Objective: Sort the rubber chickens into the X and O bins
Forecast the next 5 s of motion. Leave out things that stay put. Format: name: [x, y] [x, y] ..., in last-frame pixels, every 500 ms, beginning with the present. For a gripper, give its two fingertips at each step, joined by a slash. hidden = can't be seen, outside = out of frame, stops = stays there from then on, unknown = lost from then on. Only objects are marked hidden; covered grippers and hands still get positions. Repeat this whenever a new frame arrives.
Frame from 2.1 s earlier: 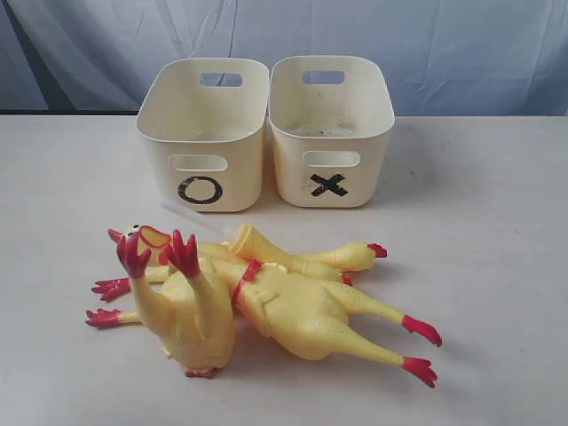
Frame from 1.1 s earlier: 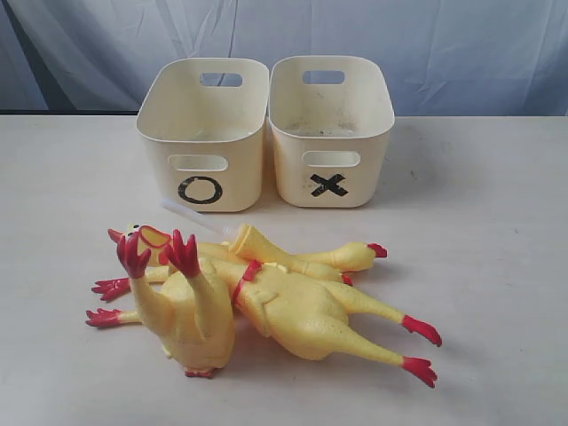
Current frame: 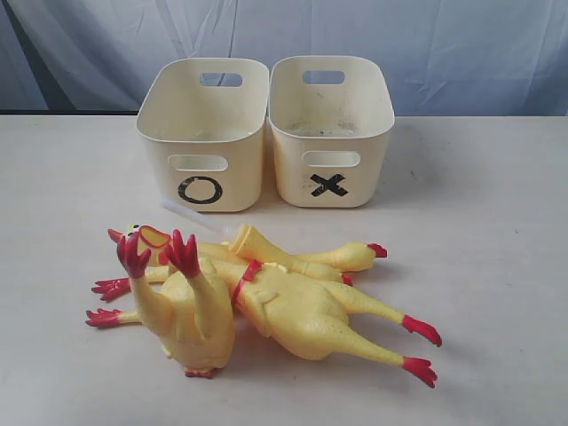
robot's left gripper: outside outside outside outside outside [76, 163]/[120, 220] [97, 193]/[132, 261] [101, 202]/[133, 272] [111, 206]/[141, 270] [121, 206]/[148, 275] [138, 216]/[163, 278]

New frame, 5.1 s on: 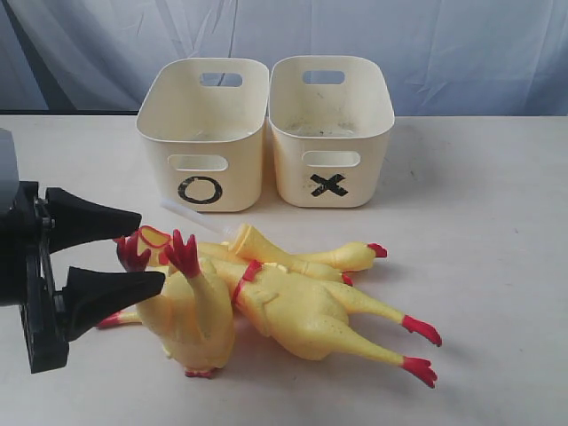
headless rubber chicken body: [185, 310] [183, 307] [184, 324] [179, 230] [206, 122] [259, 59] [300, 56] [319, 69] [325, 107] [345, 131] [348, 130]
robot's left gripper: [141, 220]/[165, 281] [154, 242]/[160, 257] [165, 257]/[168, 271] [151, 195]/[154, 208] outside outside outside [304, 3]/[311, 9] [298, 21]/[318, 40] [289, 12]/[322, 41] [296, 38]/[316, 66]

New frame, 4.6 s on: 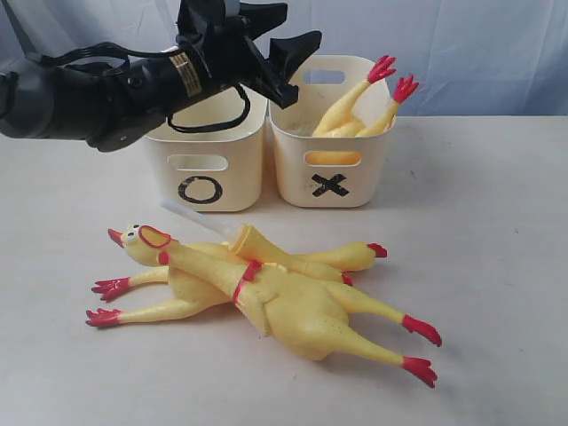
robot's left gripper: [288, 8]/[321, 37] [296, 45]/[310, 64] [283, 84]/[283, 84] [213, 99]/[213, 100] [137, 185]/[138, 186] [125, 264]/[126, 264] [129, 270]/[130, 270] stops
robot's right gripper: outside outside outside outside [562, 290]/[562, 290] [521, 167]/[521, 167] [443, 151]/[443, 151] [346, 161]/[346, 161] [307, 179]/[338, 151] [262, 231]/[292, 197] [229, 229]/[264, 192]

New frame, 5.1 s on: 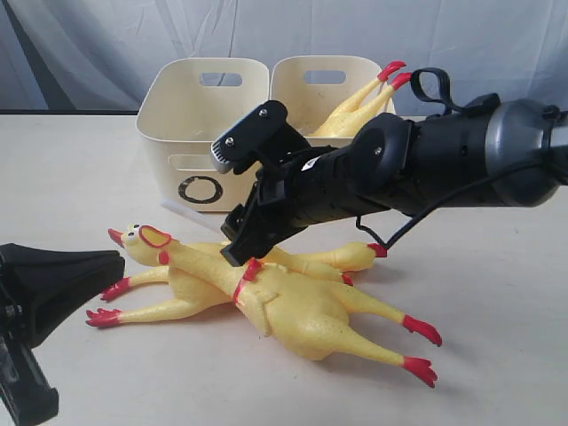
rubber chicken head and neck with white tube: [272, 253] [272, 253] [272, 253] [272, 253] [276, 247] [269, 179] [308, 90] hidden [327, 67] [324, 80] [314, 122]
robot's left gripper: [125, 264]/[125, 264] [76, 217]/[76, 217] [78, 218]/[78, 218] [78, 218]/[78, 219] [78, 218]/[78, 219] [78, 218]/[78, 219] [79, 219]/[79, 219] [82, 221]/[82, 222] [86, 225]/[87, 225] stops
robot's right gripper: [224, 231]/[261, 193] [224, 244]/[260, 206] [226, 242]/[262, 204] [227, 255]/[263, 219] [232, 248]/[256, 224] [221, 164]/[251, 140] [278, 20]/[318, 8] [252, 1]/outside [297, 20]/[331, 17] [299, 52]/[331, 47] [292, 62]/[342, 55]

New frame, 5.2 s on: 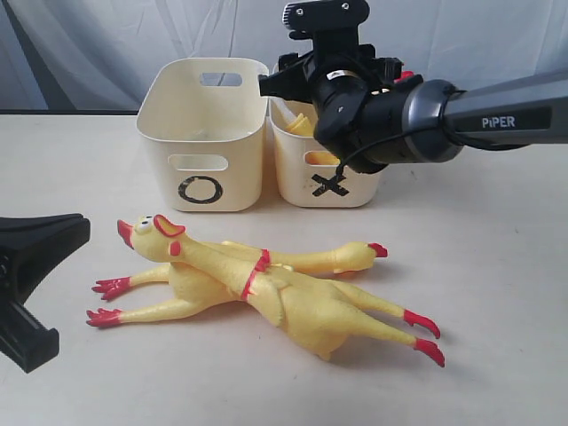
robot's left gripper: [87, 225]/[87, 225] [87, 225]/[87, 225] [87, 226]/[88, 226] [90, 228]/[91, 228] [91, 228]/[91, 229] [107, 243]/[112, 247] [144, 189]/[180, 226] [200, 172]/[228, 209] [241, 175]/[258, 216] [237, 181]/[249, 225] [221, 203]/[222, 252]
robot's right gripper: [293, 61]/[343, 54] [323, 16]/[350, 15] [363, 8]/[363, 8] [343, 31]/[343, 31] [443, 71]/[443, 71] [445, 165]/[445, 165] [393, 294]/[393, 294] [503, 248]/[503, 248] [563, 213]/[563, 213] [566, 209]/[566, 209] [566, 209]/[566, 209]

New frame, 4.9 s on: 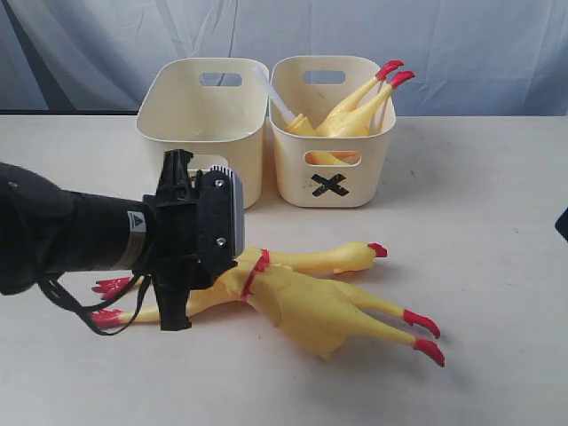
whole rubber chicken: [283, 295] [283, 295] [283, 295] [283, 296] [285, 292] [261, 203] [236, 114] [203, 62] [156, 67] [151, 83] [158, 91]
robot's left gripper: [232, 215]/[232, 263] [217, 212]/[217, 263] [233, 256]/[222, 304] [232, 241]/[219, 287] [241, 256]/[230, 287] [240, 215]/[233, 243] [176, 114]/[180, 143] [128, 45]/[140, 72] [98, 55]/[109, 80] [97, 66]/[102, 92] [104, 72]/[107, 97]

